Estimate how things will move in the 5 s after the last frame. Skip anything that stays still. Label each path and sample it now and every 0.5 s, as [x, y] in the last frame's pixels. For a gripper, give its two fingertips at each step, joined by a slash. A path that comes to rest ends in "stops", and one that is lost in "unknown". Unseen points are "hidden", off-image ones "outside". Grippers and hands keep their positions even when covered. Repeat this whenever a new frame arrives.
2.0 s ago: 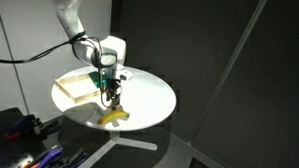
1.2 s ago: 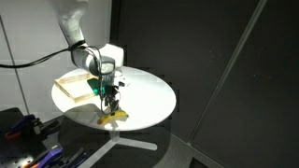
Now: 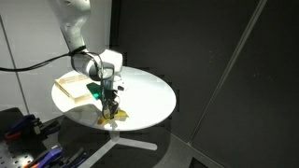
yellow banana: [113, 116] [113, 116] [113, 116] [114, 117] [115, 118] [117, 120] [118, 116] [116, 109] [113, 101] [109, 95] [106, 94]
gripper: [112, 118]/[105, 110] [112, 120]/[106, 111] [112, 121]/[106, 113] [112, 122]/[106, 114] [111, 122]/[108, 117] [113, 121]/[110, 118] [114, 118]/[112, 115] [112, 110]/[109, 107] [108, 102]/[105, 99] [104, 97]/[101, 94] [100, 94]/[97, 92]

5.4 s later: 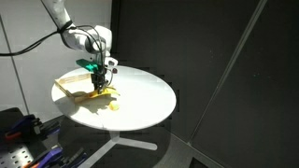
yellow banana: [103, 93] [103, 93] [103, 92] [101, 86] [97, 81] [93, 78] [88, 77] [89, 76] [88, 77] [87, 78] [86, 81]
gripper: [100, 94]/[96, 92] [99, 94]/[96, 92] [99, 93]/[96, 91] [98, 87]/[95, 85] [94, 83]/[90, 81] [89, 81]/[84, 79] [85, 79]/[80, 77] [85, 78]/[80, 76] [85, 79]/[81, 77] [83, 79]/[79, 78] [83, 83]/[79, 81]

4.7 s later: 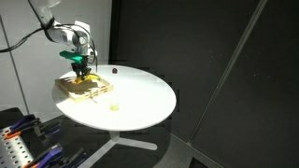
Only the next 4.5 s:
yellow banana: [86, 78] [86, 83] [86, 88] [83, 89] [86, 89] stops
gripper: [83, 80]/[79, 79] [83, 85]/[79, 83] [84, 87]/[79, 85] [88, 86]/[78, 82] [90, 81]/[80, 77] [92, 74]/[82, 70] [95, 70]/[85, 66] [97, 65]/[88, 61] [96, 60]/[85, 57] [95, 57]/[84, 53]

